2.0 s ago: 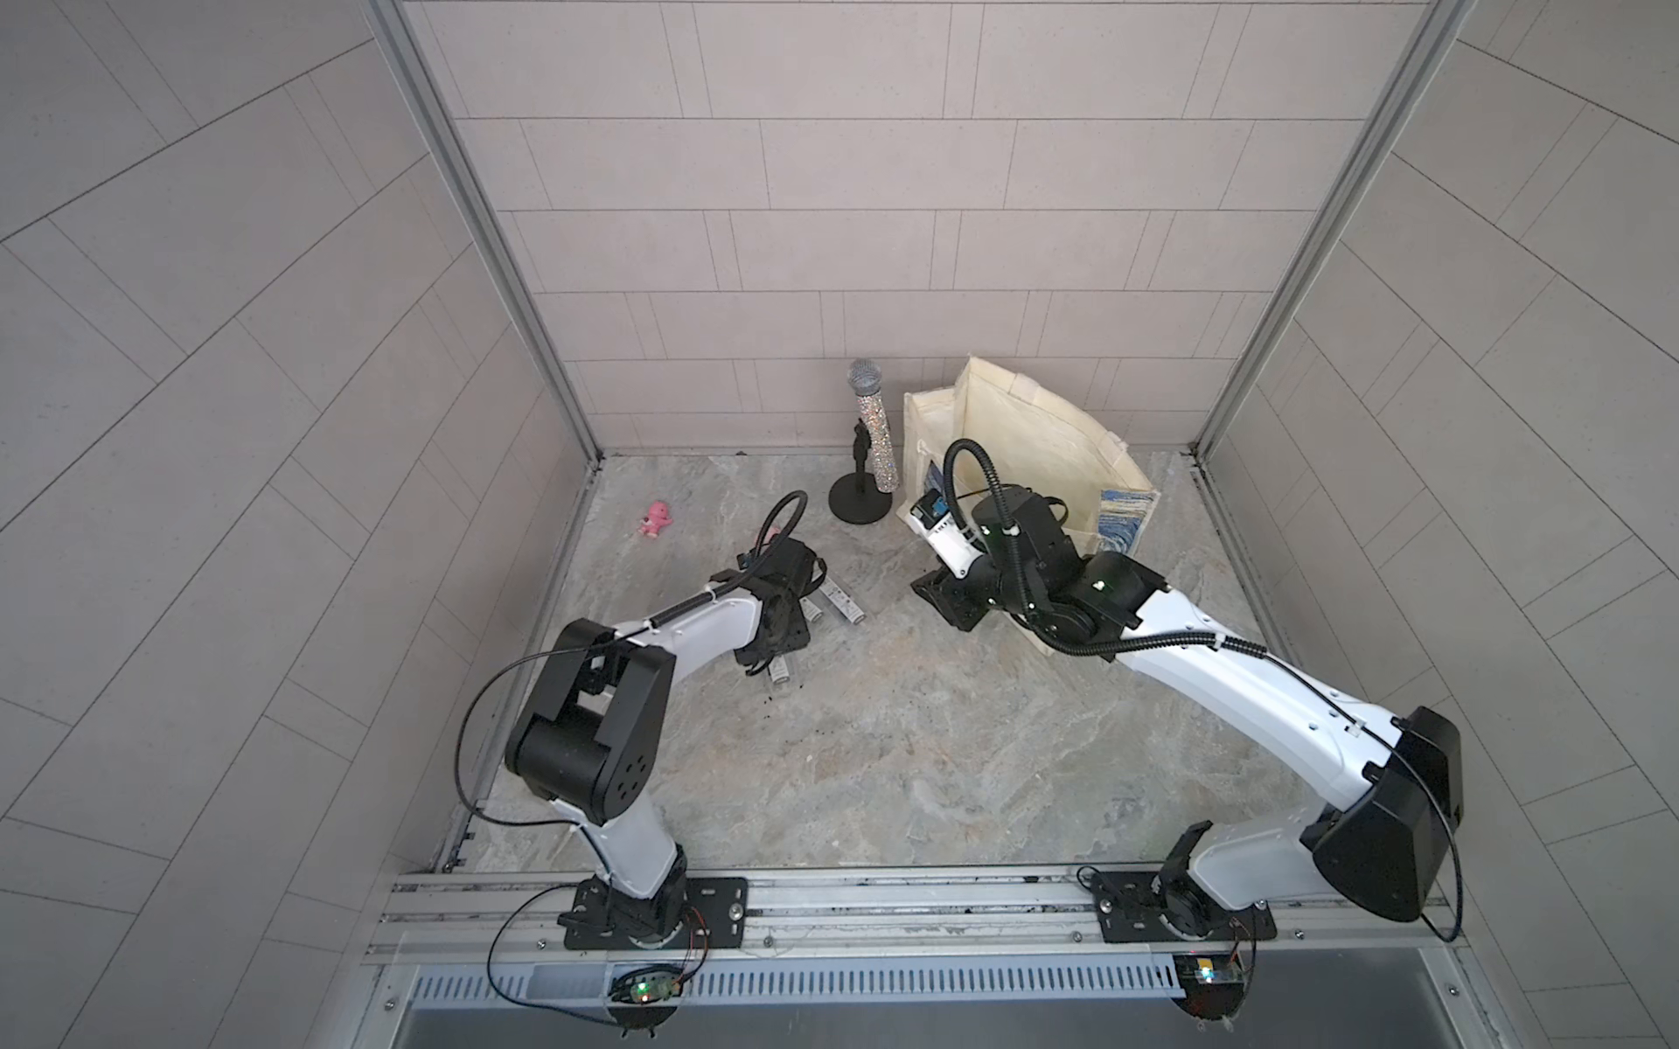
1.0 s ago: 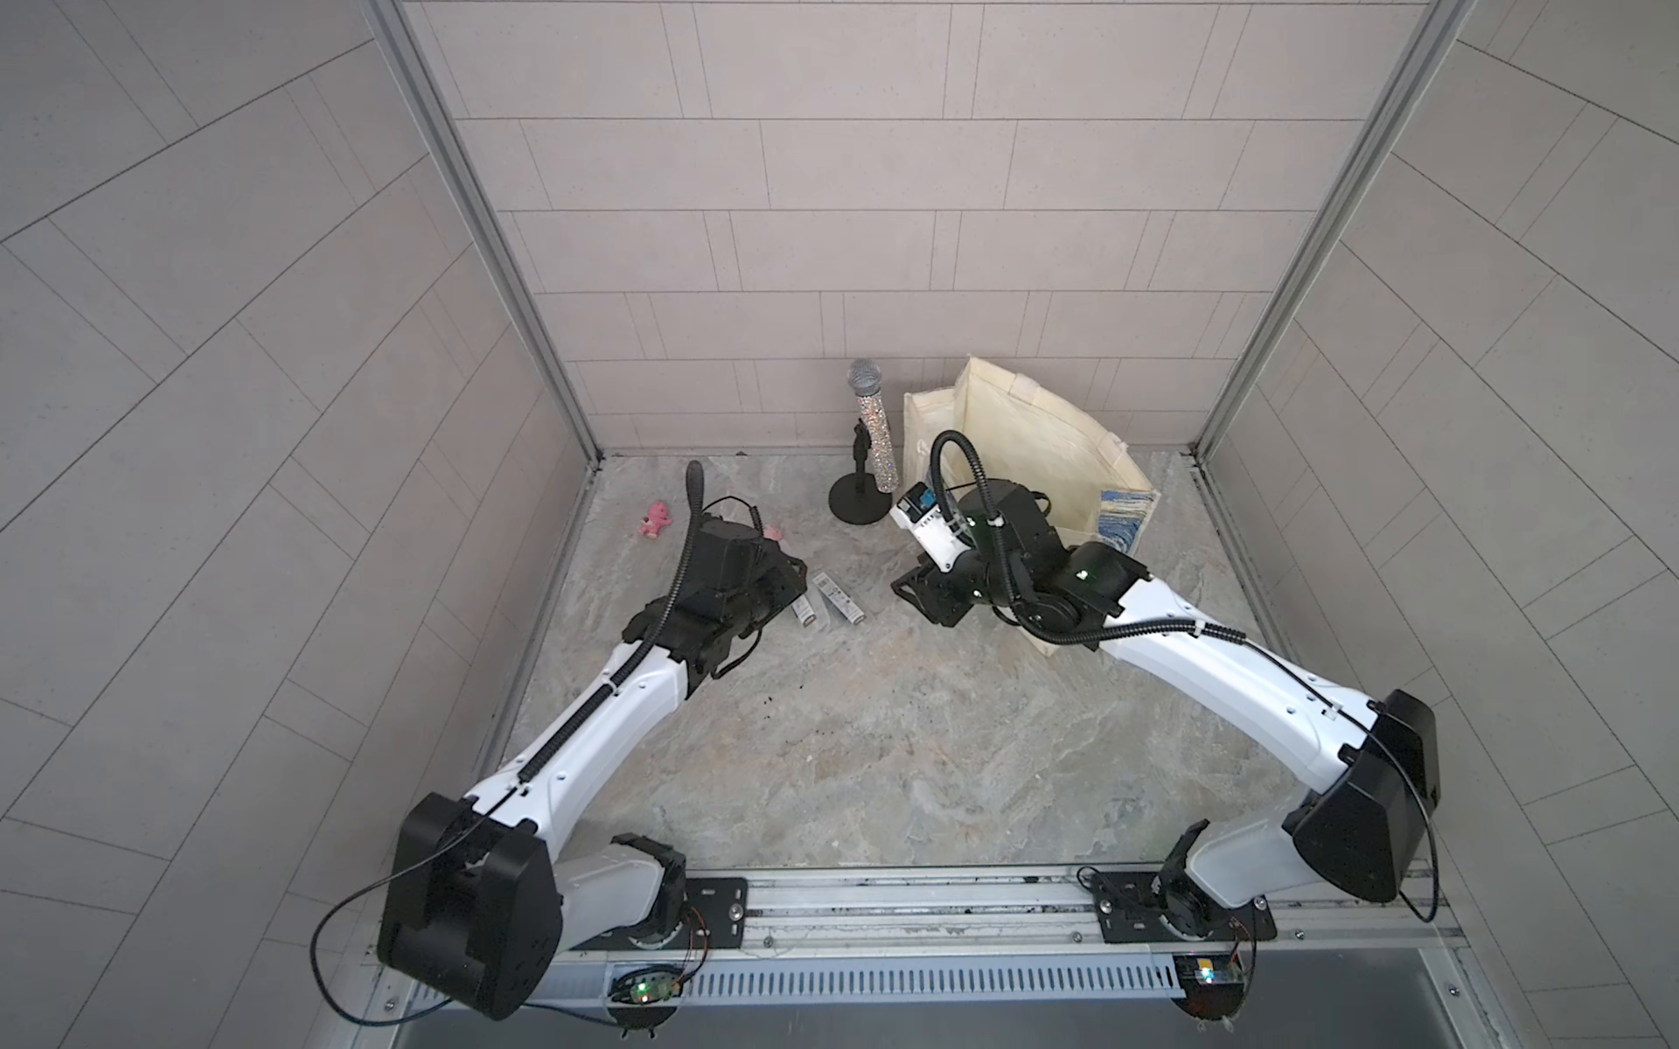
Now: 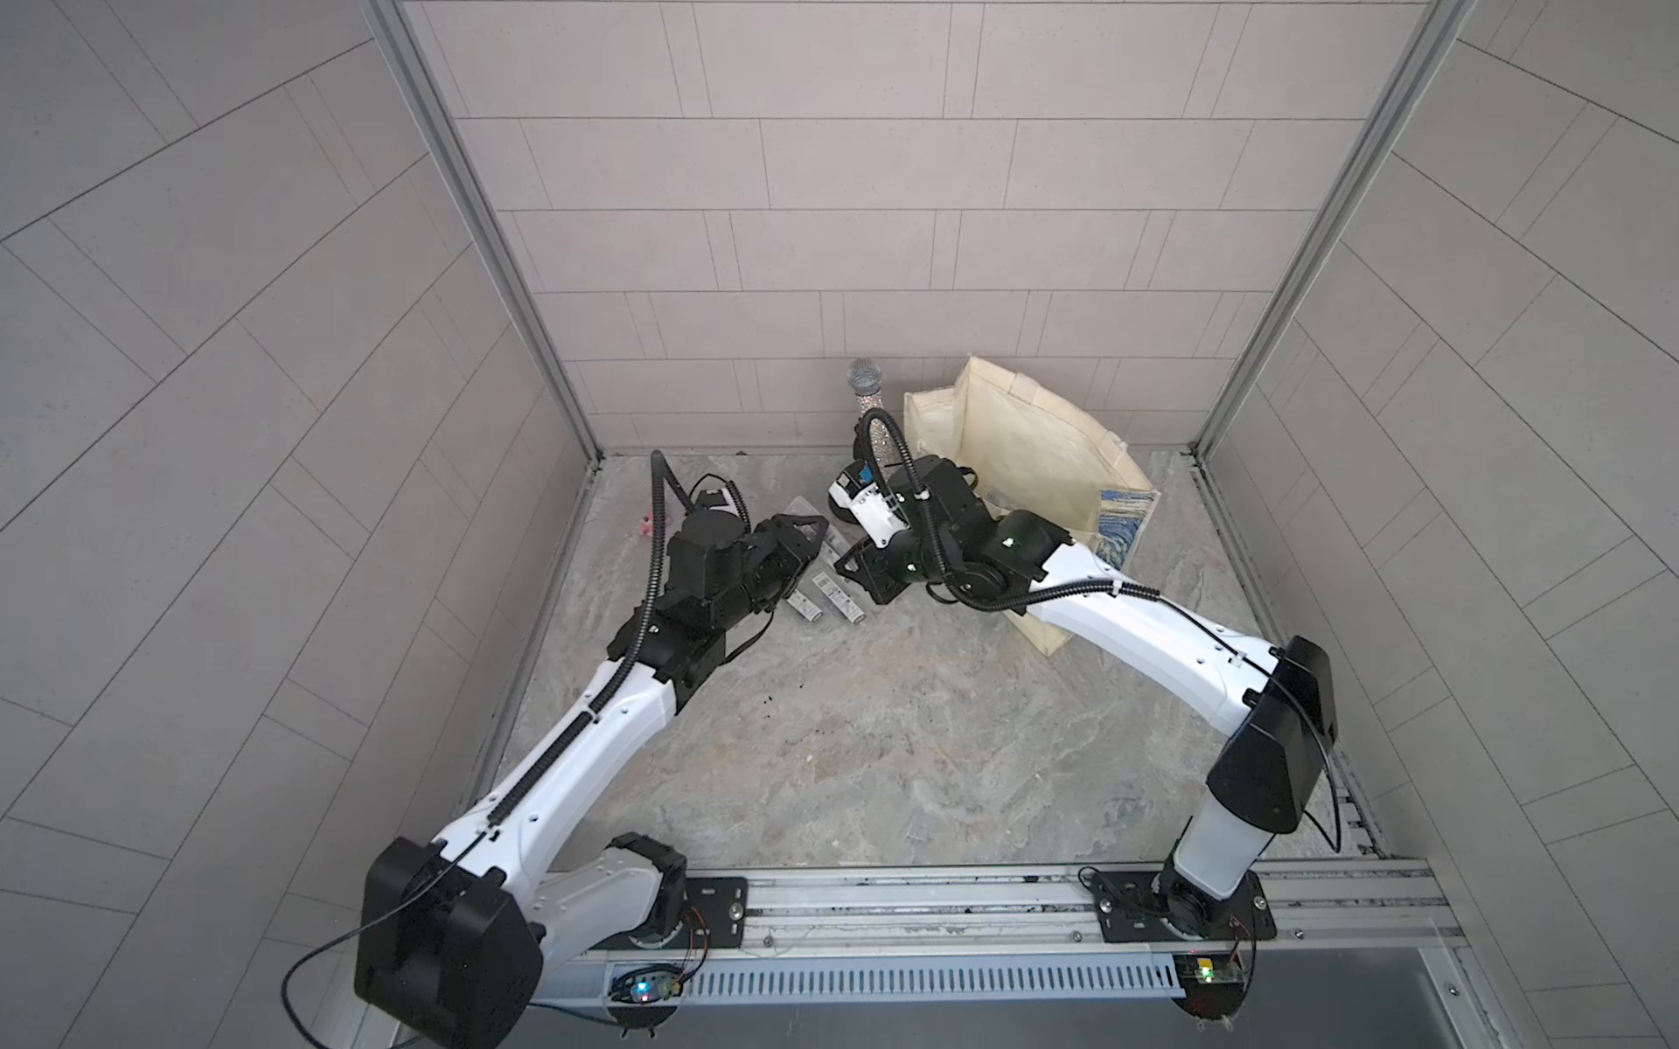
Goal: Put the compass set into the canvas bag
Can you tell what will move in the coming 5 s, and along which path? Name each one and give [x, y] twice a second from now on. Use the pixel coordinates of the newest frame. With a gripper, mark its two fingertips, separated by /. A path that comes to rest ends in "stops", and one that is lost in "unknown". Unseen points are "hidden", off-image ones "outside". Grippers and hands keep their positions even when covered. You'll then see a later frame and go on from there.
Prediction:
clear compass set case: [821, 530] [967, 427] hidden hidden hidden hidden hidden hidden hidden hidden hidden
clear compass set case: [795, 598] [795, 598] [795, 598] [795, 598] [795, 598] [794, 598] [790, 600] [779, 614] [792, 561] [819, 532] [892, 485]
left gripper: [826, 522]/[813, 535] [806, 535]/[787, 522] [804, 551]/[778, 550] [814, 577]/[768, 602] [824, 590]/[757, 624] [822, 590]/[756, 623] [817, 588]/[760, 617] [795, 608]/[766, 624] [805, 545]/[784, 561] [834, 527]/[816, 540] [829, 537]/[810, 532]
right gripper: [837, 564]/[853, 548] [974, 465]/[991, 451] [1005, 445]/[1022, 434] [987, 468]/[1003, 458] [985, 475]/[1003, 463] [990, 469]/[1012, 454] [1024, 447]/[1041, 428] [1020, 462]/[1039, 441] [910, 553]/[937, 535] [832, 566]/[863, 540] [901, 518]/[928, 496]

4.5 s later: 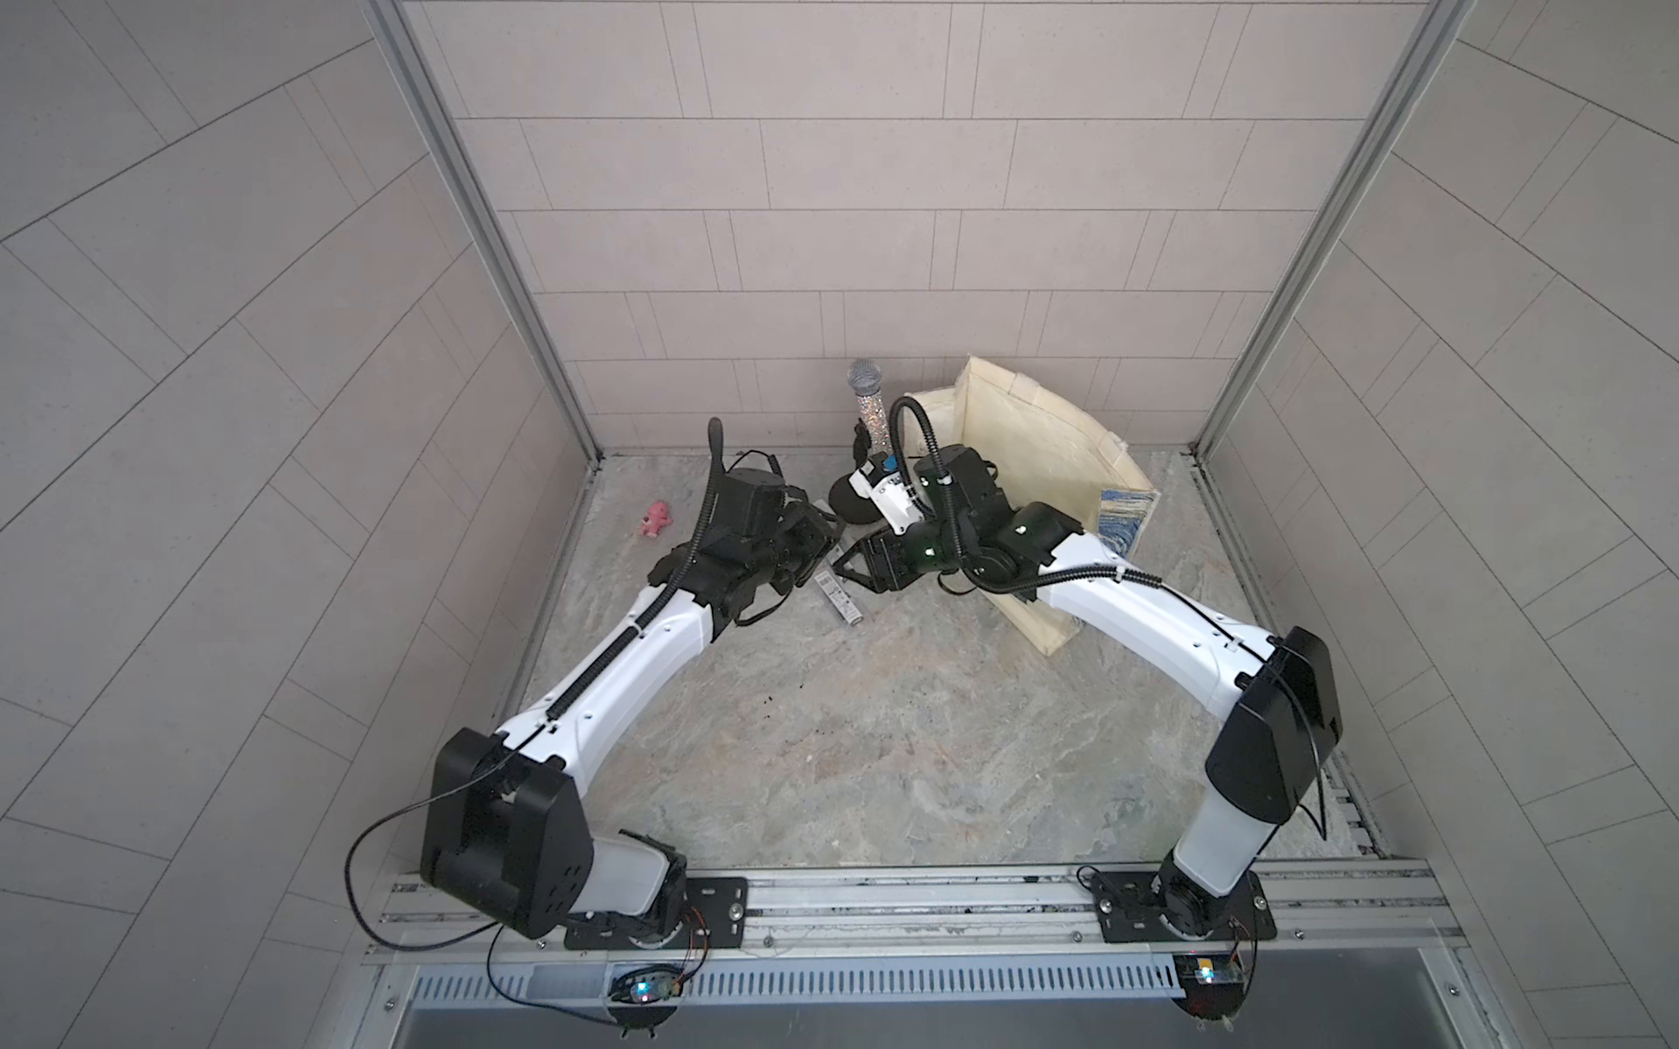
clear compass set case: [819, 532] [892, 485] [966, 438] [1010, 409] hidden hidden hidden hidden hidden hidden hidden
clear compass set case: [837, 598] [837, 598] [837, 598] [837, 598] [837, 598] [837, 598] [837, 598] [833, 601] [826, 606] [821, 606] [836, 551]
left gripper: [834, 527]/[816, 540] [829, 537]/[810, 532] [824, 547]/[804, 524] [828, 558]/[800, 536] [844, 569]/[800, 577] [856, 572]/[802, 587] [871, 581]/[801, 602] [870, 591]/[802, 613] [856, 596]/[804, 617] [834, 601]/[805, 614] [845, 544]/[826, 557]
right gripper: [832, 566]/[863, 540] [901, 518]/[928, 496] [971, 470]/[992, 451] [1007, 451]/[1024, 437] [992, 477]/[1008, 466] [987, 479]/[1007, 465] [1013, 468]/[1031, 449] [1027, 465]/[1044, 445] [1020, 470]/[1038, 453] [981, 496]/[1007, 477] [897, 542]/[923, 522]

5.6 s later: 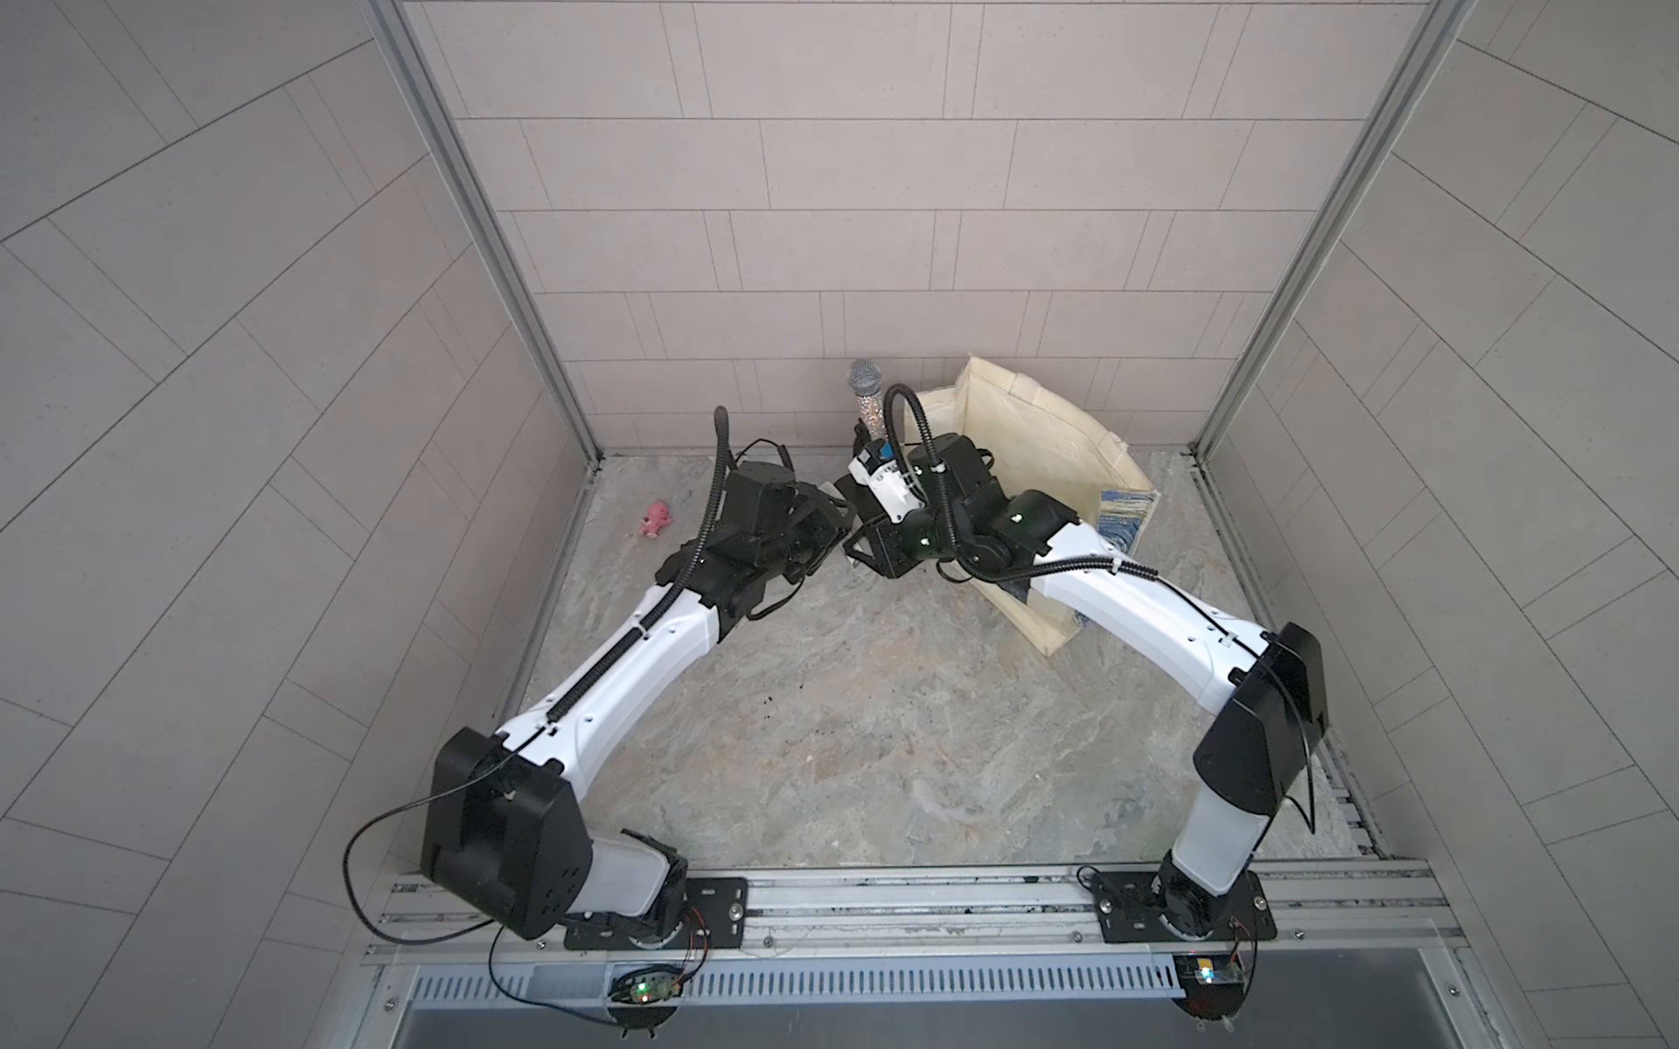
clear compass set case: [842, 530] [846, 527] [921, 471] [1000, 412] hidden hidden hidden hidden hidden hidden hidden
left gripper: [850, 522]/[834, 535] [853, 514]/[822, 485] [831, 537]/[807, 507] [815, 580]/[801, 552] [801, 579]/[788, 553] [796, 577]/[783, 553] [796, 572]/[783, 548] [795, 564]/[782, 540] [769, 558]/[746, 543] [731, 583]/[699, 576] [722, 604]/[692, 600]
right gripper: [845, 551]/[868, 530] [852, 545]/[867, 532] [926, 489]/[942, 473] [989, 446]/[1005, 432] [979, 475]/[996, 464] [979, 475]/[1001, 462] [1076, 489]/[1092, 458] [1168, 584]/[1180, 542] [1125, 646]/[1138, 615] [1086, 623]/[1101, 601] [1082, 614]/[1098, 593]

